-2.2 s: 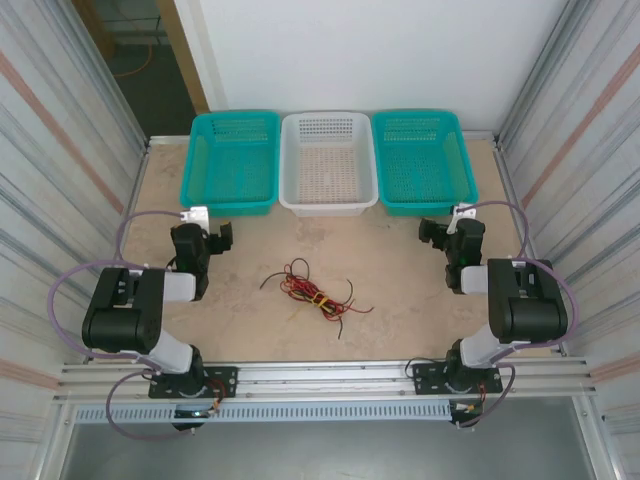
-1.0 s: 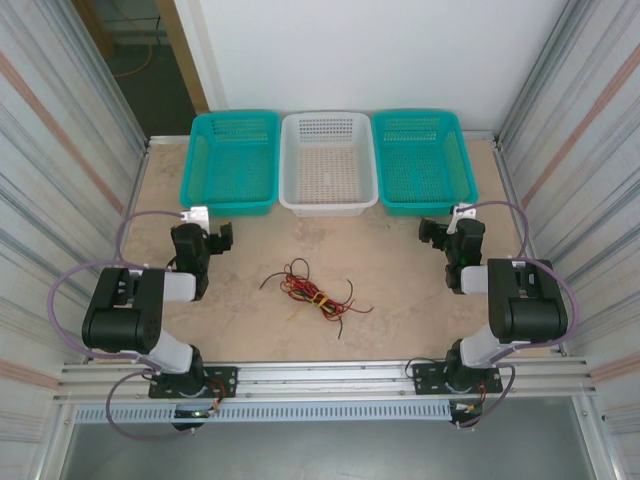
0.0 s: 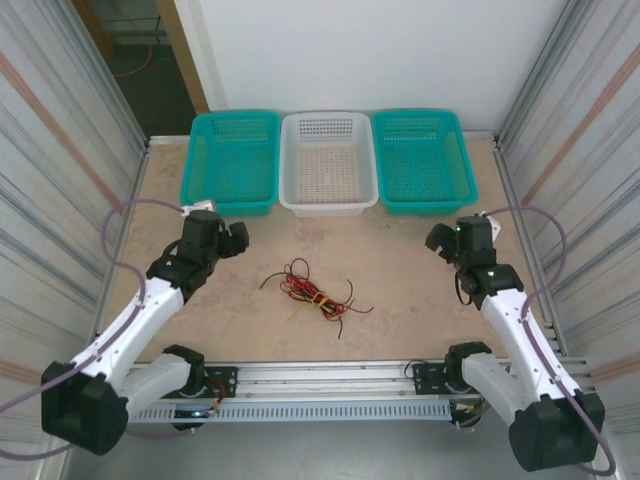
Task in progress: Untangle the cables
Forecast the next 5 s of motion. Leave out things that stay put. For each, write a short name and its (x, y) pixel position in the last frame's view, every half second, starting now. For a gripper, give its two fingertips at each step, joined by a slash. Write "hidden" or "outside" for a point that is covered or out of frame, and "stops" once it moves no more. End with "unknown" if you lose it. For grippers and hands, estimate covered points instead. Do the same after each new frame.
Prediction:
tangled bundle of red, black and yellow cables: (313, 295) (313, 295) (313, 296) (311, 298) (311, 300) (317, 280) (323, 256) (328, 236) (323, 238) (318, 239) (313, 237)
yellow cable: (316, 301) hidden hidden hidden hidden hidden hidden (335, 244) (329, 243) (324, 243) (319, 241)
red cable: (319, 298) (319, 298) hidden hidden (319, 305) (323, 285) (329, 259) (332, 239) (327, 241) (322, 242) (317, 240)
robot's left gripper: (207, 237)/(239, 229) (227, 255)/(254, 245) (221, 262)/(247, 247) (230, 263)/(253, 249) (235, 262)/(257, 249) (239, 263)/(263, 249) (263, 241)/(282, 230) (306, 245)/(323, 242) (309, 242)/(324, 234) (309, 232)/(316, 224) (311, 231)/(313, 229)
robot's right gripper: (438, 234)/(470, 253) (331, 293)/(359, 279) (306, 307)/(325, 292) (293, 314)/(321, 290) (301, 309)/(319, 295) (318, 292)/(319, 291) (351, 240)/(353, 239) (352, 225)/(353, 225) (346, 222)/(347, 221) (339, 226)/(340, 226) (337, 226)/(345, 224)

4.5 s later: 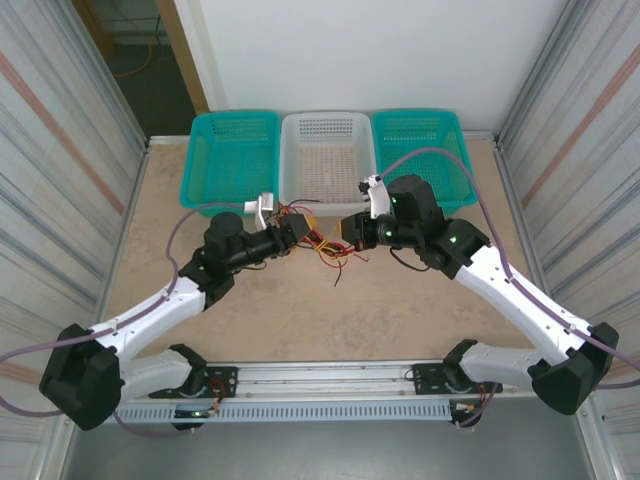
tangled bundle of red, black and yellow cables: (318, 239) (313, 237) (308, 236) (309, 235) (313, 236) (318, 236) (318, 221) (312, 199) (292, 176) (280, 176) (288, 199)
yellow cable: (324, 243) (319, 241) (315, 240) (315, 238) (319, 237) (323, 235) (325, 227) (321, 215) (301, 197) (293, 196) (310, 201)
red cable: (322, 242) (317, 240) (311, 237) (312, 237) (318, 238) (324, 239) (323, 223) (318, 202) (299, 178) (287, 178) (295, 200)
robot's left gripper: (309, 232)/(316, 224) (311, 231)/(313, 229) (296, 225)/(298, 223) (299, 226)/(301, 225) (301, 227)/(302, 226) (309, 227)/(310, 227) (317, 214)/(317, 215) (307, 192)/(308, 192) (282, 165)/(285, 165) (267, 165)/(271, 165) (283, 194)/(286, 195)
robot's right gripper: (339, 226)/(340, 226) (337, 226)/(344, 225) (359, 222)/(379, 218) (338, 227)/(346, 226) (340, 227)/(341, 226) (351, 209)/(352, 209) (345, 205)/(345, 205) (333, 226)/(333, 226) (317, 240)/(317, 241) (313, 228)/(314, 228) (357, 185)/(358, 185)

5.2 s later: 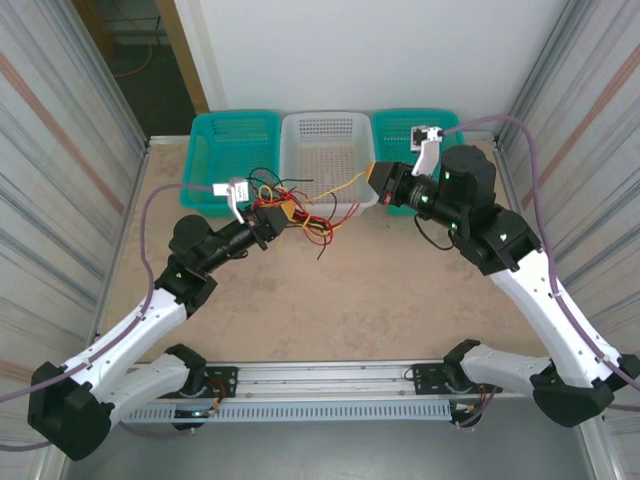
tangled bundle of red, black and yellow cables: (298, 211) (308, 217) (309, 211) (303, 200) (289, 189) (277, 192) (264, 196) (286, 211) (308, 225) (296, 199) (284, 172)
yellow cable: (323, 204) (337, 203) (327, 216) (316, 215) (306, 205) (302, 207) (297, 209) (324, 205) (351, 200) (338, 200) (324, 201)
red cable: (305, 213) (315, 220) (316, 214) (310, 203) (296, 191) (283, 194) (271, 197) (292, 213) (314, 229) (302, 201) (291, 174)
robot's left gripper: (292, 204)/(294, 206) (301, 211)/(302, 213) (303, 208)/(303, 209) (298, 197)/(298, 198) (271, 171)/(272, 172) (249, 169)/(252, 169) (257, 191)/(261, 191) (282, 206)/(284, 207) (300, 222)/(301, 224) (303, 209)/(303, 211) (279, 156)/(279, 157)
robot's right gripper: (370, 167)/(371, 167) (400, 156)/(400, 156) (378, 172)/(379, 173) (347, 208)/(347, 208) (307, 234)/(307, 234) (314, 251)/(315, 251) (338, 210)/(339, 209) (389, 154)/(389, 154) (410, 136)/(411, 136) (408, 179)/(409, 180) (360, 241)/(361, 241)

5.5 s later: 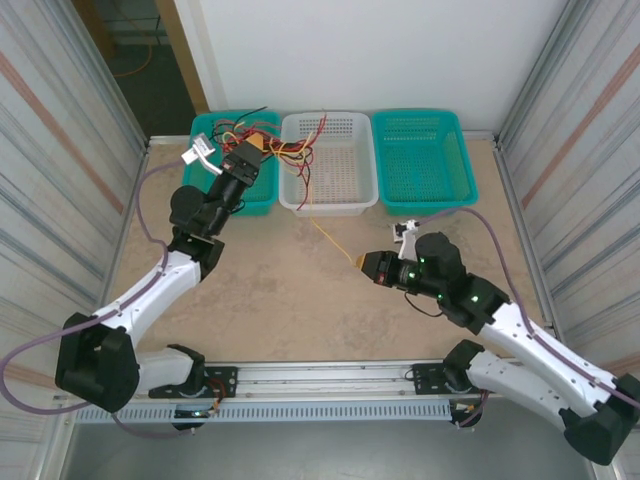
tangled bundle of red, black and yellow cables: (272, 146) (254, 177) (254, 217) (282, 256) (311, 275) (316, 273) stops
yellow cable: (311, 201) (354, 177) (394, 132) (397, 129) (383, 151) (350, 166) (307, 162) (282, 148) (283, 121) (248, 108) (230, 114)
red cable: (279, 146) (261, 177) (261, 218) (290, 256) (321, 269) (329, 264) stops
robot's left gripper: (258, 138)/(259, 137) (247, 164)/(249, 162) (231, 214)/(234, 212) (284, 255)/(288, 254) (281, 269)/(309, 266) (284, 231)/(304, 234) (346, 204)/(356, 200) (347, 194)/(352, 190) (345, 187)/(348, 185) (314, 173)/(315, 172) (271, 180)/(271, 179)
robot's right gripper: (359, 260)/(359, 260) (430, 207)/(431, 207) (487, 172)/(487, 173) (480, 172)/(480, 172) (474, 181)/(475, 181) (442, 188)/(443, 189) (390, 190)/(390, 190) (369, 195)/(370, 196) (361, 195)/(362, 195) (359, 203)/(376, 207) (397, 216)/(412, 222)

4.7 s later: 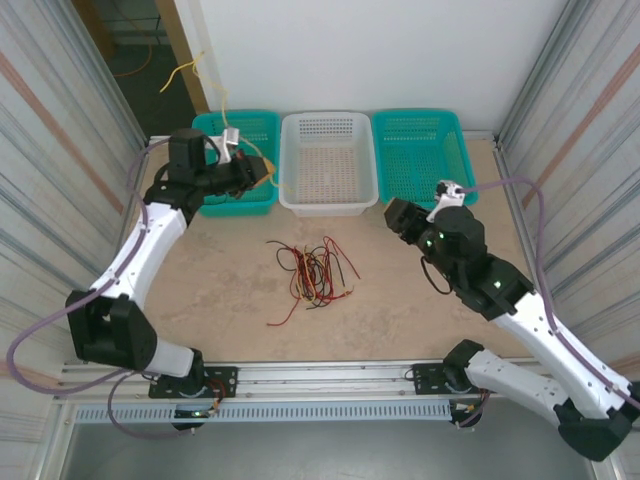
tangled bundle of red, black and yellow cables: (316, 273) (316, 273) (316, 273) (316, 273) (316, 273) (316, 273) (316, 273) (316, 274) (317, 273) (325, 265) (332, 272)
yellow cable: (222, 109) (235, 118) (233, 134) (230, 150) (228, 163) stops
red cable: (329, 264) (329, 264) (329, 264) (329, 264) (329, 264) (329, 264) (329, 264) (328, 265) (327, 264) (330, 254) (340, 249)
robot's left gripper: (274, 170)/(275, 170) (271, 175)/(272, 174) (262, 183)/(271, 167) (274, 204)/(292, 198) (280, 267)/(294, 264) (296, 267)/(305, 266) (294, 260)/(305, 260) (291, 258)/(301, 258) (296, 260)/(297, 260) (315, 236)/(316, 236) (326, 227)/(327, 228)
robot's right gripper: (392, 202)/(408, 208) (399, 218)/(414, 224) (405, 223)/(419, 229) (386, 228)/(404, 234) (336, 266)/(353, 267) (328, 268)/(344, 268) (331, 264)/(348, 264) (334, 254)/(359, 255) (341, 253)/(364, 255) (327, 247)/(352, 247) (333, 235)/(355, 238)

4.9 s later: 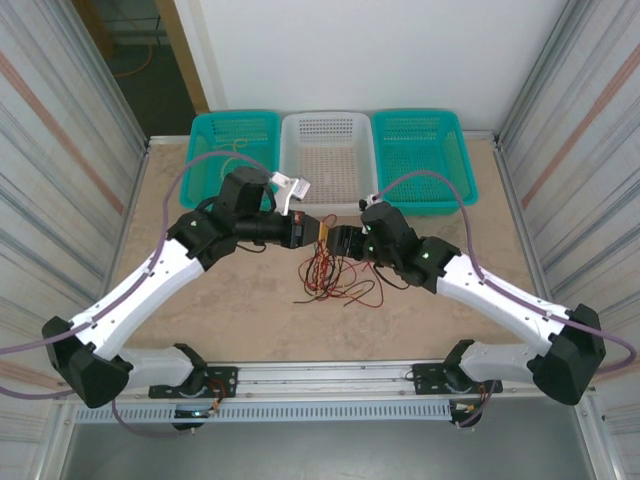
red cable: (339, 252) (343, 237) (345, 234) (346, 235) (348, 231) (365, 214) (405, 179) (414, 170) stops
robot's left gripper: (325, 232)/(326, 232) (324, 213)/(325, 214) (325, 210)/(325, 211) (327, 217)/(327, 217) (327, 218)/(327, 218) (313, 205)/(330, 221) (288, 212)/(314, 219) (287, 226)/(312, 230) (294, 247)/(310, 248) (299, 257)/(313, 257) (301, 257)/(313, 257)
robot's right gripper: (331, 237)/(353, 239) (338, 240)/(360, 243) (379, 209)/(405, 205) (352, 216)/(369, 209) (355, 210)/(356, 210) (382, 179)/(382, 179) (431, 149)/(431, 150) (421, 150)/(433, 156) (354, 232)/(371, 233) (354, 268)/(368, 271) (355, 269)/(366, 272)

